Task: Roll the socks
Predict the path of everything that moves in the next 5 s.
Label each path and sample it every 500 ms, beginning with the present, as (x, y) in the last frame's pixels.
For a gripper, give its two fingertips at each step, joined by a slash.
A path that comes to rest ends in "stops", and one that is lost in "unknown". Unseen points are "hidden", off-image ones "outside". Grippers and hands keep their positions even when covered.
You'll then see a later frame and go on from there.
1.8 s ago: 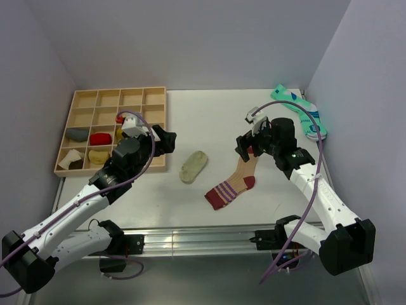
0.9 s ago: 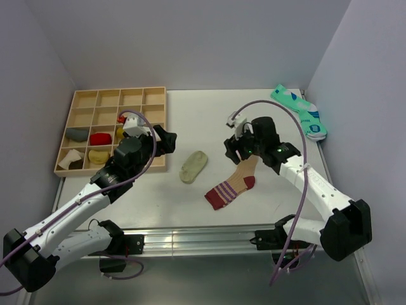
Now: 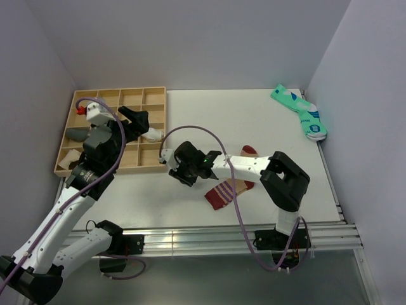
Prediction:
pale green sock: hidden (193, 166) (193, 166) hidden (199, 171) (202, 174) (205, 173) (206, 173) (208, 173) stops
robot's left gripper: (127, 120)/(145, 111) (127, 119)/(145, 111) (129, 121)/(147, 113) (133, 127)/(151, 120) (145, 136)/(158, 132) (168, 157)/(175, 157) (187, 169)/(192, 171) (198, 172)/(202, 174) (201, 176)/(204, 179) (203, 179)/(206, 181) (204, 181)/(207, 184)
robot's right gripper: (182, 182)/(184, 177) (182, 184)/(184, 179) (181, 184)/(184, 178) (184, 180)/(185, 177) (193, 182)/(193, 182) (199, 187)/(199, 187) (203, 185)/(203, 185) (204, 186)/(204, 186) (205, 185)/(205, 185) (206, 183)/(206, 183) (207, 182)/(207, 182)

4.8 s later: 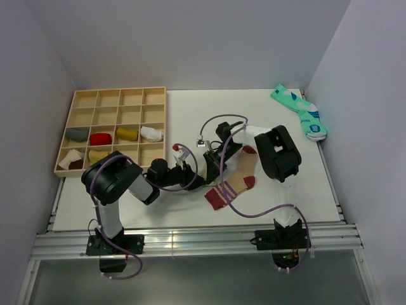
pale green sock: (209, 173) (210, 172) (211, 172) (212, 172) (215, 169) (216, 166) (215, 166) stops
robot's left gripper: (203, 179)/(206, 182) (205, 181)/(208, 184) (207, 182)/(207, 183) (207, 181)/(207, 181) (208, 179)/(208, 179) (211, 177)/(211, 177) (214, 177)/(214, 177) (215, 180)/(215, 180) (212, 178)/(212, 178) stops
robot's right gripper: (207, 183)/(207, 183) (207, 181)/(207, 181) (207, 181)/(207, 181) (208, 178)/(211, 177) (213, 164)/(217, 163) (218, 159)/(220, 158) (210, 155)/(213, 154) (207, 157)/(212, 154) (218, 141)/(224, 139) (227, 156)/(229, 153) (221, 176)/(222, 170)

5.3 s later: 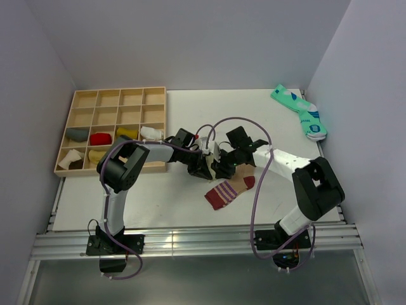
pale green sock: (213, 165) (212, 166) (211, 166) (210, 167) (209, 168) (205, 174) (205, 175) (209, 174) stops
robot's left gripper: (212, 179)/(212, 179) (211, 180)/(211, 180) (211, 180)/(211, 180) (211, 181)/(211, 181) (210, 180)/(211, 179) (200, 181)/(203, 180) (195, 176)/(200, 175) (198, 170)/(203, 173) (204, 171)/(209, 174) (203, 169)/(211, 173) (209, 171)/(209, 171)
robot's right gripper: (215, 177)/(217, 169) (214, 176)/(215, 169) (213, 181)/(213, 173) (214, 181)/(214, 177) (213, 178)/(213, 178) (207, 183)/(207, 183) (207, 184)/(208, 184) (211, 185)/(211, 184) stops

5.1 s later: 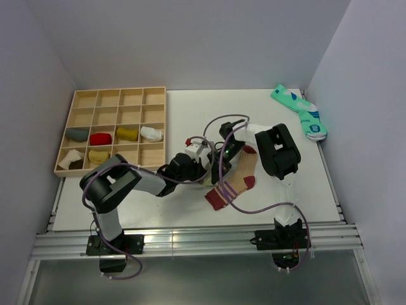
pale green sock: (208, 173) (201, 172) (198, 176) (198, 176) (198, 176) (199, 176) (199, 176) (201, 175) stops
tan and maroon striped sock: (235, 182) (235, 182) (235, 182) (235, 182) (235, 182) (235, 182) (235, 182) (235, 182) (235, 182) (235, 183) (246, 172)
robot's left gripper: (205, 171)/(205, 171) (194, 172)/(194, 172) (187, 174)/(193, 175) (187, 172)/(194, 174) (195, 179)/(201, 183) (198, 179)/(203, 183) (199, 182)/(202, 183) stops
robot's right gripper: (213, 183)/(213, 183) (205, 185)/(205, 185) (205, 187)/(205, 187) (205, 187)/(205, 187) (206, 187)/(206, 187) (206, 187)/(206, 187) (206, 187)/(206, 187) (207, 186)/(209, 185) (211, 175)/(216, 172) (229, 181)/(230, 180) (242, 173)/(243, 172)

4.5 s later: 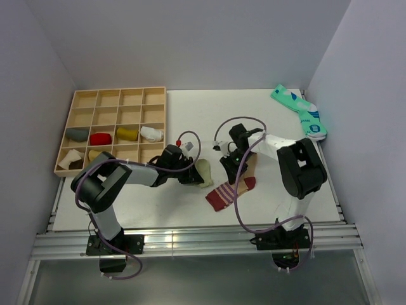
pale green sock: (204, 173) (204, 174) (205, 175) (207, 177) (205, 181) (201, 186) (200, 187) hidden (200, 193) stops
tan and maroon striped sock: (235, 183) (246, 172) (253, 165) stops
robot's left gripper: (202, 181)/(202, 181) (203, 182)/(203, 182) (204, 184)/(204, 184) (206, 186)/(206, 186) (203, 192)/(203, 192) (201, 198)/(201, 198) (201, 200)/(201, 200) (198, 200)/(201, 198) (195, 193)/(198, 192) (194, 190)/(195, 190) (191, 192)/(193, 191)
robot's right gripper: (231, 183)/(232, 182) (245, 170)/(246, 169) (230, 164)/(231, 161) (219, 185)/(219, 181) (210, 197)/(209, 192) (205, 204)/(204, 199) (204, 205)/(202, 199) (202, 204)/(202, 204) (205, 199)/(205, 199) stops

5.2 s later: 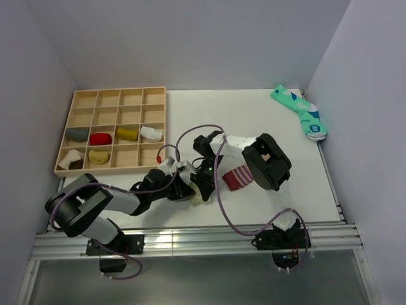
pale green sock: (199, 194) (199, 194) (199, 194) (201, 194) (201, 194) (202, 195) (202, 196) (202, 197) (204, 198) stops
robot's left gripper: (191, 192)/(194, 191) (186, 195)/(191, 195) (189, 195)/(190, 195) (199, 192)/(202, 194) (198, 198)/(202, 200) (203, 200)/(203, 200) (202, 203)/(202, 203) (202, 204)/(202, 204) (204, 204)/(204, 204) (205, 206)/(205, 206) (206, 208)/(206, 208)
robot's right gripper: (204, 200)/(204, 200) (204, 201)/(204, 201) (205, 201)/(205, 201) (204, 200)/(204, 200) (205, 201)/(205, 201) (205, 202)/(205, 201) (204, 187)/(206, 183) (201, 184)/(204, 178) (201, 185)/(202, 184) (207, 182)/(207, 182) (208, 176)/(209, 174)

